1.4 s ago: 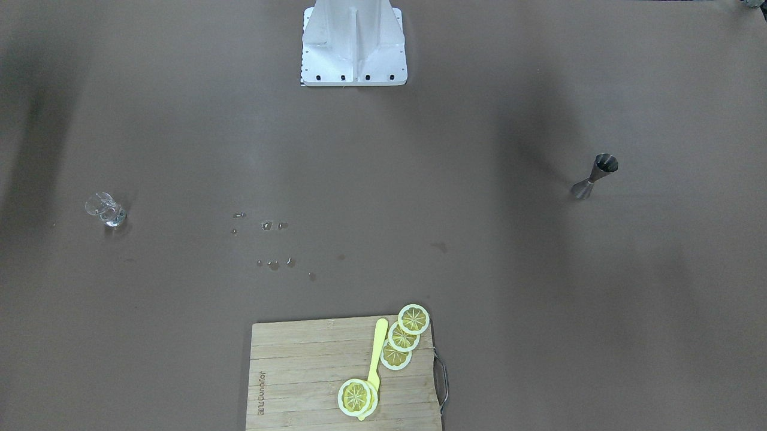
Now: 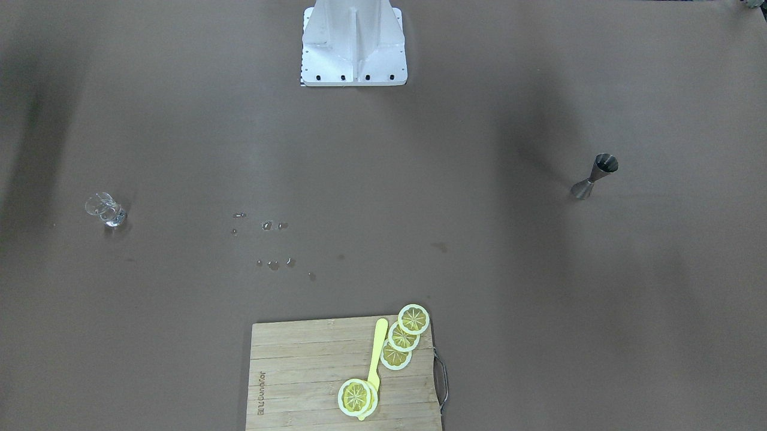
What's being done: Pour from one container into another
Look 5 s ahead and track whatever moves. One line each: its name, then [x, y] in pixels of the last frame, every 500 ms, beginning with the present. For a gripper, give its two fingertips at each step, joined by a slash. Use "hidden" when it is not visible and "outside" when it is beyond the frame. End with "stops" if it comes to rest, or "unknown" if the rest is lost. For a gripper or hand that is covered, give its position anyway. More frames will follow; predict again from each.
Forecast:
robot's left gripper: outside outside outside outside outside outside outside outside/[729, 175] [725, 190]/[660, 177] [688, 175]/[630, 166] [672, 156]/[620, 151]
robot's right gripper: outside outside outside outside outside outside outside outside outside outside [6, 175]/outside

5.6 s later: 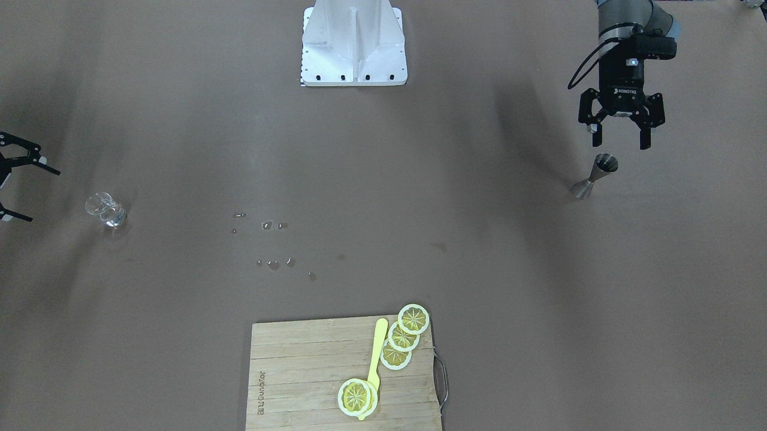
robot's left gripper: [645, 150]/[600, 147] [653, 146]/[611, 148] [647, 144]/[607, 146] [641, 145]/[602, 147] [627, 150]/[589, 152] [620, 156]/[583, 157] [615, 160]/[579, 161] [611, 164]/[575, 166] [609, 173]/[574, 176] [610, 182]/[577, 186] [609, 184]/[579, 188]
robot's right gripper: [58, 176]/[33, 218] [75, 175]/[59, 217] [84, 172]/[72, 215] [86, 172]/[78, 213] [87, 180]/[82, 221] [90, 189]/[86, 229] [91, 192]/[87, 232] [96, 191]/[93, 231] [102, 190]/[100, 230] [107, 190]/[106, 229] [111, 192]/[110, 229]

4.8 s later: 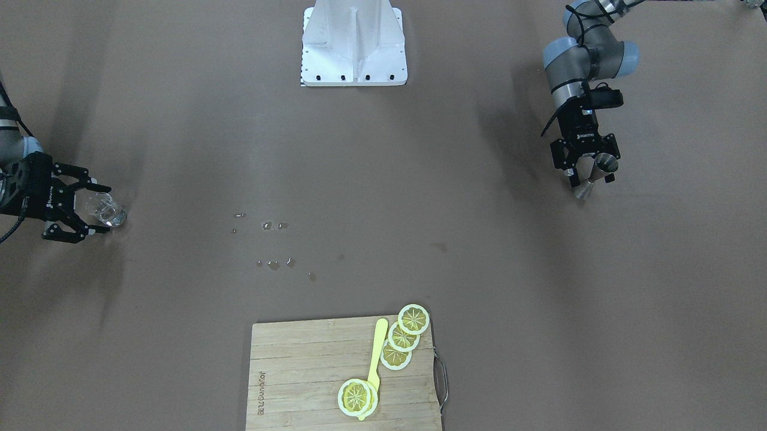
clear glass measuring cup: [107, 210] [107, 210] [107, 210] [107, 210] [107, 211] [85, 216] [58, 222] [32, 228] [46, 235] [76, 237] [108, 228]
steel double-cone jigger: [593, 177] [593, 177] [593, 177] [593, 177] [592, 176] [588, 175] [582, 175] [577, 174] [556, 175] [521, 179] [475, 181]
robot's left gripper: [610, 183]/[578, 187] [606, 188]/[583, 191] [602, 191]/[584, 193] [598, 192]/[587, 194] [597, 193]/[588, 194] [596, 192]/[588, 194] [592, 193]/[584, 194] [584, 192]/[575, 193] [564, 195]/[553, 197] [526, 204]/[515, 204] [468, 207]/[457, 205]
robot's right gripper: [111, 192]/[109, 228] [111, 192]/[110, 229] [112, 194]/[111, 228] [115, 200]/[115, 221] [114, 200]/[114, 221] [93, 206]/[91, 227] [56, 216]/[47, 239] [42, 221]/[26, 245] [64, 229]/[47, 253] [96, 234]/[79, 259] [135, 223]/[118, 248]

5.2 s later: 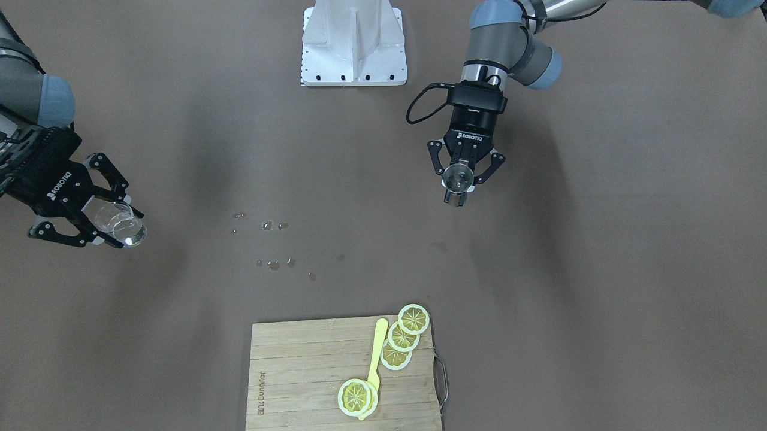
clear glass measuring cup: [120, 224] [153, 211] [186, 197] [216, 186] [234, 184] [243, 178] [249, 172] [256, 166] [259, 167] [262, 171] [264, 176]
steel double-cone jigger: [458, 182] [421, 197] [384, 212] [351, 222] [334, 214] [322, 208] [310, 203] [299, 198] stops
robot's left gripper: [447, 207]/[436, 204] [391, 208]/[382, 201] [360, 222]/[355, 214] [358, 247]/[356, 237] [343, 240]/[341, 230] [309, 222]/[308, 212] [299, 220]/[299, 210] stops
robot's right gripper: [146, 217]/[129, 243] [168, 210]/[153, 236] [196, 201]/[183, 229] [230, 182]/[219, 209] [244, 180]/[234, 206] [258, 177]/[248, 202] [257, 168]/[248, 194] [257, 162]/[249, 188] [262, 163]/[255, 189] [264, 166]/[258, 192] [258, 165]/[252, 191]

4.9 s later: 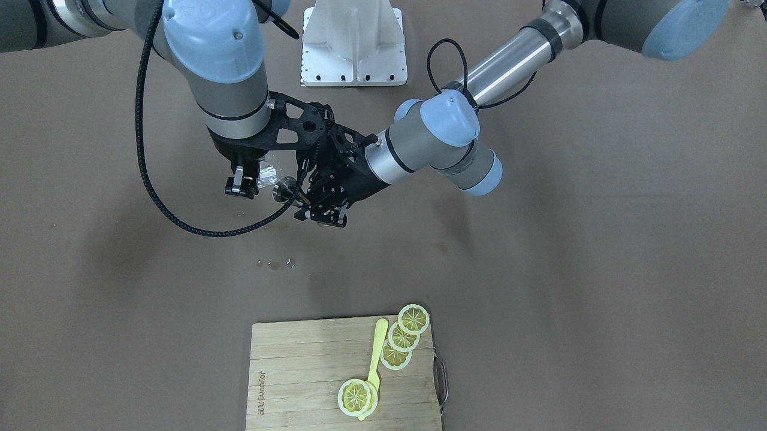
clear glass measuring cup: [264, 175] [265, 180] [266, 184] [264, 183] [262, 181] [259, 179] [253, 175] [224, 174] [196, 172] [165, 171] [92, 173]
steel double-cone jigger: [296, 195] [296, 195] [296, 194] [296, 194] [296, 194] [296, 194] [296, 194] [297, 192] [298, 190] [302, 188] [355, 200]
robot's left gripper: [297, 218]/[297, 208] [298, 216]/[297, 206] [298, 216]/[298, 207] [298, 216]/[298, 207] [298, 216]/[298, 207] [298, 216]/[298, 206] [298, 216]/[298, 206] [298, 216]/[298, 206] [296, 213]/[295, 203] [301, 211]/[300, 201] [347, 223]/[345, 212]
robot's right gripper: [259, 164]/[254, 190] [257, 170]/[252, 196] [261, 172]/[257, 198] [264, 170]/[259, 196] [261, 166]/[257, 193] [259, 162]/[255, 189] [255, 158]/[251, 185] [244, 149]/[241, 176] [231, 163]/[227, 190] [169, 164]/[161, 191] [94, 170]/[81, 196]

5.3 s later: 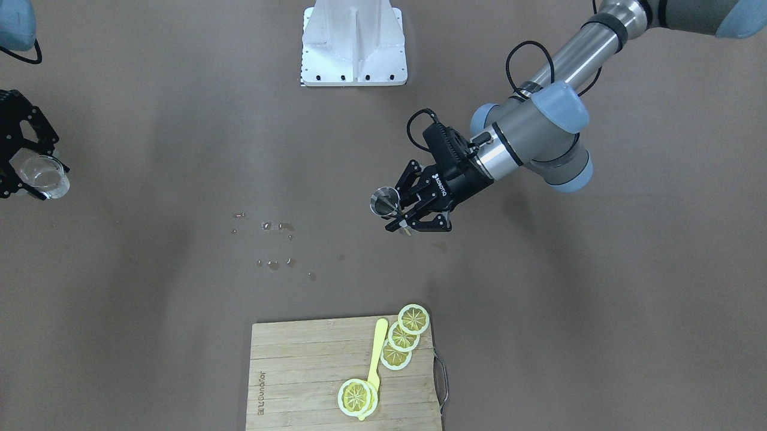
clear glass measuring cup: [44, 175] [33, 190] [22, 205] [24, 217] [42, 224] [59, 231] [67, 234] stops
steel double-cone jigger: [389, 208] [447, 220] [504, 231] [540, 232] [555, 221] [569, 211] [578, 205] [584, 202] [586, 207] [588, 211] [590, 213]
robot's left gripper: [385, 229]/[382, 220] [436, 245]/[428, 236] [499, 259]/[488, 252] [541, 265]/[529, 260] [557, 258]/[545, 255] [567, 237]/[556, 235] [580, 225]/[569, 224] [587, 224]/[576, 224] [591, 224]/[580, 226] [591, 231]/[581, 234] [606, 238]/[596, 241]
robot's right gripper: [66, 173]/[47, 197] [46, 176]/[23, 195] [31, 203]/[8, 221] [48, 220]/[25, 237] [73, 226]/[51, 242] [83, 232]/[62, 248] [87, 233]/[65, 249] [92, 221]/[53, 251] [82, 205]/[45, 236] [37, 191]/outside [2, 158]/outside

